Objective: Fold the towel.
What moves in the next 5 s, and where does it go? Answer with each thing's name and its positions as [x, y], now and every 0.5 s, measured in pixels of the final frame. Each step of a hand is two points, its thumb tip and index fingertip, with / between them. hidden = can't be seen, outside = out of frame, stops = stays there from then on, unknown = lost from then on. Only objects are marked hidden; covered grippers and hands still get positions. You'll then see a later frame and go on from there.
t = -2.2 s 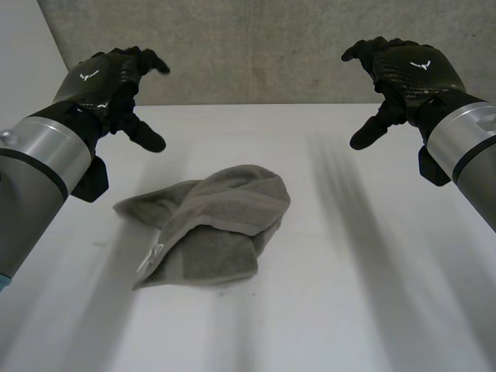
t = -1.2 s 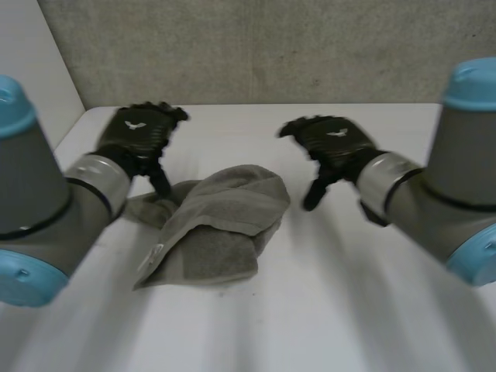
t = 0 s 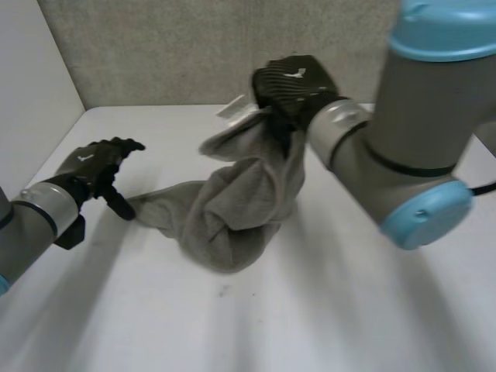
gray towel: [234, 198] [274, 209] [282, 217] [275, 140] [256, 124] [250, 169] [257, 203] [262, 231] [262, 228] [256, 204] [232, 137]
left robot hand: [130, 215]/[143, 148] [173, 226]/[192, 176] [170, 217]/[186, 191] [146, 122]/[161, 109] [145, 127]/[158, 111] [156, 186]/[169, 160] [161, 211]/[177, 174] [165, 231]/[181, 192] [160, 215]/[170, 205] [143, 166]/[157, 153] outside
right robot hand: [282, 137]/[261, 106] [372, 158]/[353, 134] [388, 171]/[368, 151] [391, 83]/[373, 65] [354, 93]/[340, 71] [344, 156]/[327, 122] [369, 180]/[346, 131] [388, 199]/[362, 137] [374, 194]/[349, 133] [316, 181]/[290, 124] outside

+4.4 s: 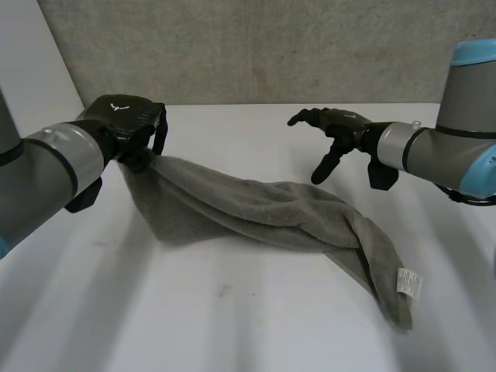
gray towel: [261, 217] [237, 150] [212, 83] [202, 64] [212, 117] [222, 170] [231, 191] [238, 189] [252, 195] [262, 192] [269, 186]
left robot hand: [143, 166]/[157, 153] outside outside outside outside [130, 184]/[143, 167] [133, 195]/[144, 179] [137, 213]/[146, 197] [142, 232]/[151, 204] [132, 237]/[143, 211] [111, 228]/[126, 204]
right robot hand: [316, 181]/[290, 124] outside outside outside outside [337, 205]/[309, 174] [354, 186]/[329, 161] [381, 154]/[362, 141] [416, 159]/[400, 149] [436, 156]/[421, 146] [457, 144]/[440, 132]

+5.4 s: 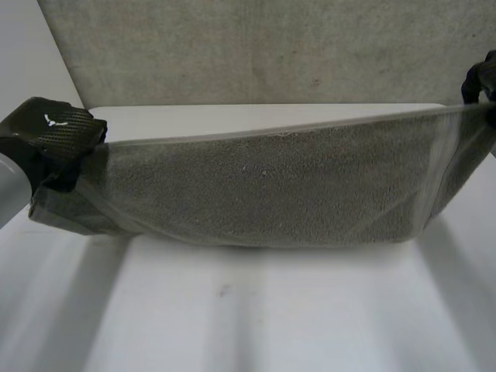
gray towel: [268, 181] [265, 170] [271, 59] [263, 177] [280, 228] [272, 216] [273, 217] [273, 217] [285, 219] [312, 228] [317, 229]
left robot hand: [66, 186]/[95, 153] [122, 130]/[136, 112] [97, 71]/[111, 62] [132, 219]/[145, 198] [122, 224]/[144, 201] [151, 182]/[171, 152] [155, 199]/[184, 146] [151, 204]/[179, 143] [149, 202]/[175, 140] [134, 202]/[160, 138] [124, 215]/[148, 152]
right robot hand: [491, 119]/[469, 102] [444, 107]/[429, 91] [448, 41]/[432, 19] [411, 202]/[395, 190] [450, 226]/[426, 209] [416, 199]/[394, 172] [412, 208]/[382, 153] [426, 250]/[407, 231] [454, 256]/[437, 240] [401, 165]/[379, 136] [255, 231]/[222, 193]

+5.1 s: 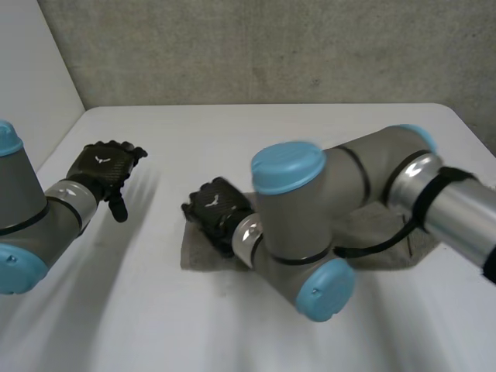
gray towel: [317, 229] [317, 229] [317, 229] [299, 230] [276, 232] [263, 232] [263, 232] [250, 232] [219, 236] stops
left robot hand: [122, 219]/[146, 155] [123, 221]/[146, 157] [125, 223]/[147, 159] [122, 223]/[144, 158] [118, 222]/[140, 157] [125, 222]/[147, 155] [159, 225]/[182, 156] [158, 228]/[180, 157] [120, 218]/[135, 142] [188, 254]/[204, 184] [173, 238]/[191, 166]
right robot hand: [222, 253]/[185, 212] [311, 223]/[281, 192] [401, 194]/[377, 171] [341, 214]/[313, 193] [243, 246]/[209, 225] [217, 255]/[175, 219] [323, 241]/[290, 193] [307, 259]/[282, 234] [189, 255]/[157, 229] [250, 248]/[225, 183] [265, 192]/[238, 120]

